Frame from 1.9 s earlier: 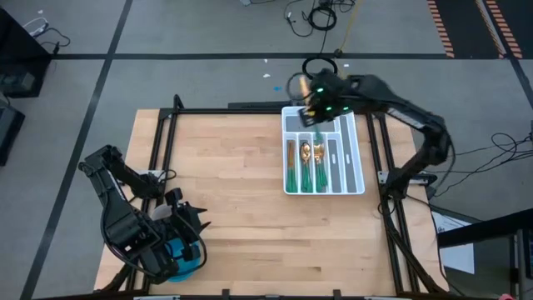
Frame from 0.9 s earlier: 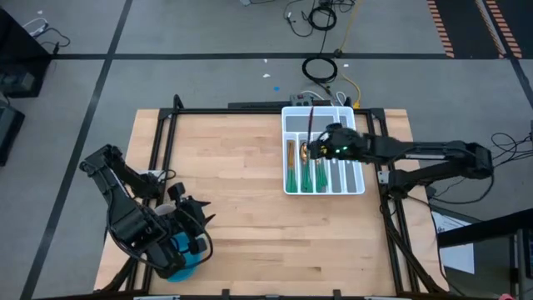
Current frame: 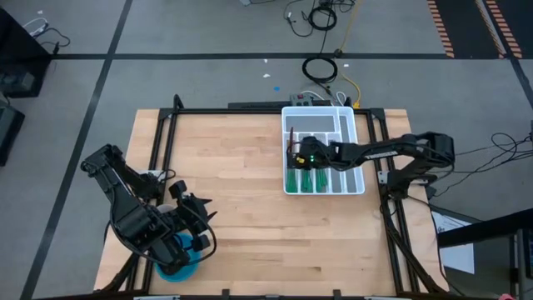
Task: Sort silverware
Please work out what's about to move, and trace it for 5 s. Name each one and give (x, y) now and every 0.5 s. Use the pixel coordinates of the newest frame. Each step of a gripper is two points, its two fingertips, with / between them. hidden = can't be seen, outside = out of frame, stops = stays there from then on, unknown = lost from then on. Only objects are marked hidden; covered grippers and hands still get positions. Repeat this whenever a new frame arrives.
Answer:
robot's left gripper: (212, 201)/(217, 212) (212, 200)/(216, 212) (212, 200)/(216, 212) (212, 200)/(216, 212) (215, 194)/(221, 205) (201, 159)/(209, 170) (153, 155)/(145, 173) (145, 143)/(137, 158) (166, 137)/(163, 147) (182, 147)/(183, 154) (196, 164)/(197, 170)
robot's right gripper: (290, 161)/(290, 161) (290, 168)/(290, 168) (291, 167)/(292, 167) (288, 167)/(293, 167) (284, 171)/(285, 168) (383, 165)/(375, 159) (470, 190)/(458, 183) (462, 201)/(454, 192) (400, 192)/(393, 183) (374, 200)/(368, 192) (366, 206)/(360, 199)

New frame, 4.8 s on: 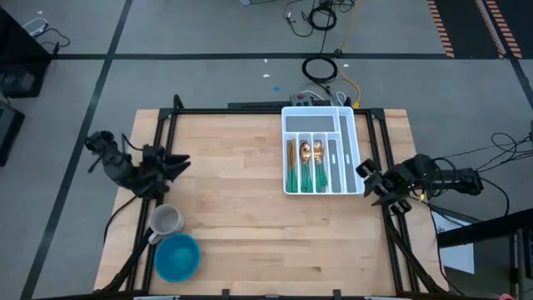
robot's left gripper: (189, 156)/(190, 163) (201, 185)/(198, 192) (189, 213)/(180, 221) (192, 216)/(184, 224) (198, 207)/(192, 215) (187, 220)/(178, 228) (189, 224)/(181, 232) (200, 207)/(194, 217) (206, 194)/(202, 203) (207, 188)/(204, 198) (207, 188)/(204, 198)
robot's right gripper: (372, 204)/(366, 197) (360, 207)/(355, 200) (351, 212)/(346, 205) (342, 201)/(339, 194) (333, 187)/(332, 180) (335, 190)/(333, 183) (340, 204)/(336, 197) (340, 203)/(337, 196) (338, 196)/(335, 188) (342, 207)/(338, 200) (342, 207)/(338, 200)

